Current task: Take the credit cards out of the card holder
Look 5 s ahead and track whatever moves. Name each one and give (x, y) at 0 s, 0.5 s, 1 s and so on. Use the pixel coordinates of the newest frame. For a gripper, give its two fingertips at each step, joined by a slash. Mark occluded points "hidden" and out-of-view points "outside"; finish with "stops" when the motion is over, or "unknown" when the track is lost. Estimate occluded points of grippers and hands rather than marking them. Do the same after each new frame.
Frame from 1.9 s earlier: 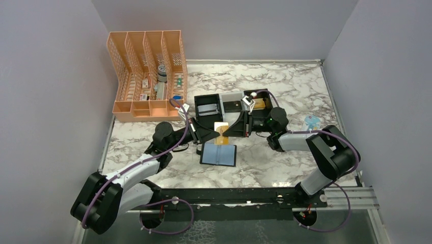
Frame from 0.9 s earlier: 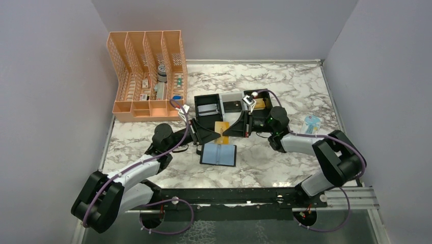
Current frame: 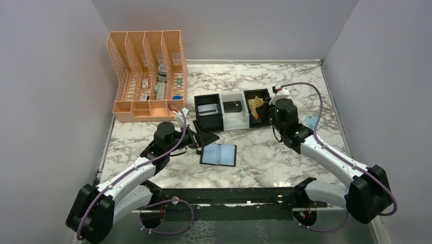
gold credit card: (257, 108) (271, 100) (259, 88) (255, 100) (254, 104) hidden hidden hidden (257, 104) stops
robot's left gripper: (209, 138)/(219, 136) (194, 133)/(209, 133) (188, 132)/(205, 133) (187, 132)/(204, 133) (188, 133)/(204, 133) (188, 133)/(204, 134) (188, 134)/(205, 134) (190, 135)/(206, 136) (190, 136)/(207, 137) (196, 139)/(211, 141) (203, 148)/(217, 150)
robot's right gripper: (257, 108)/(258, 108) (271, 101)/(272, 102) (260, 89)/(260, 88) (259, 99)/(259, 98) (260, 101)/(261, 100) (257, 99)/(257, 98) (254, 101)/(255, 98) (253, 103)/(255, 99) (256, 105)/(257, 99) (253, 89)/(258, 86) (228, 144)/(232, 145)

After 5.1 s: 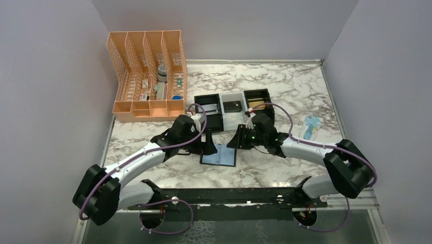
robot's left gripper: (203, 149)/(217, 151) (205, 150)/(217, 152) (207, 153)/(216, 155) (209, 156)/(214, 156) (212, 155)/(214, 155) (213, 154)/(213, 154) (212, 150)/(218, 151) (208, 152)/(219, 153) (214, 152)/(220, 153) (216, 154)/(220, 155) (204, 145)/(220, 147)
robot's right gripper: (228, 145)/(232, 145) (230, 150)/(234, 150) (230, 152)/(234, 153) (225, 153)/(227, 154) (220, 149)/(221, 150) (220, 146)/(221, 146) (234, 144)/(235, 144) (236, 146)/(237, 146) (234, 147)/(235, 147) (230, 146)/(231, 146) (240, 127)/(252, 128)

